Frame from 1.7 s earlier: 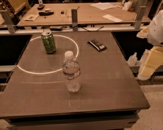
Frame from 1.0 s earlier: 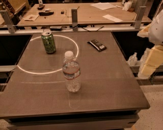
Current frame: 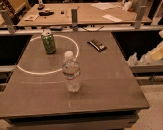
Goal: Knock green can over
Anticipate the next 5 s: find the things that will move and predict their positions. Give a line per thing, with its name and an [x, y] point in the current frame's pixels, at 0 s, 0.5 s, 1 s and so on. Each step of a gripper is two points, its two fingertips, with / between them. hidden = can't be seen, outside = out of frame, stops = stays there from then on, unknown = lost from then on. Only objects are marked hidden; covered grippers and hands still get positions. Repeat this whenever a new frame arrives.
robot gripper: [145, 60]/[160, 34] [142, 56]/[157, 35] [139, 53]/[154, 36] [136, 50]/[148, 36] [124, 52]/[130, 35] [110, 54]/[113, 35] [96, 55]/[102, 32] [84, 54]/[95, 30] [77, 51]/[94, 29] [71, 48]/[91, 28] [66, 48]/[86, 27]

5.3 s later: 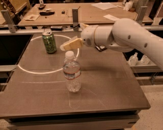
green soda can: [49, 43] [49, 43] [49, 43] [49, 43] [49, 43] [48, 41] [48, 39] [53, 33] [59, 27] [65, 25] [68, 23]
robot gripper: [61, 48]/[80, 25] [54, 48]/[70, 26] [47, 50]/[61, 28] [43, 52]/[57, 32] [40, 52]/[52, 32] [39, 46]/[48, 32] [37, 40]/[44, 31] [43, 34]/[48, 25] [49, 30]/[54, 18] [55, 31]/[58, 16] [62, 34]/[60, 17]

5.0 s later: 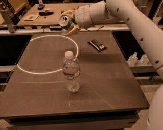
green soda can: [68, 23] [69, 23] [71, 24] [70, 28] [70, 36] [72, 41] [71, 48] [69, 52] [68, 55] stops
robot gripper: [62, 34]/[60, 17] [70, 35]/[60, 18] [72, 36]/[61, 20] [71, 40]/[60, 24] [75, 45]/[59, 34] [77, 51]/[62, 41] [77, 57]/[61, 50] [76, 60]/[59, 55] [75, 62]/[58, 59] [75, 62]/[57, 60] [80, 63]/[53, 58]

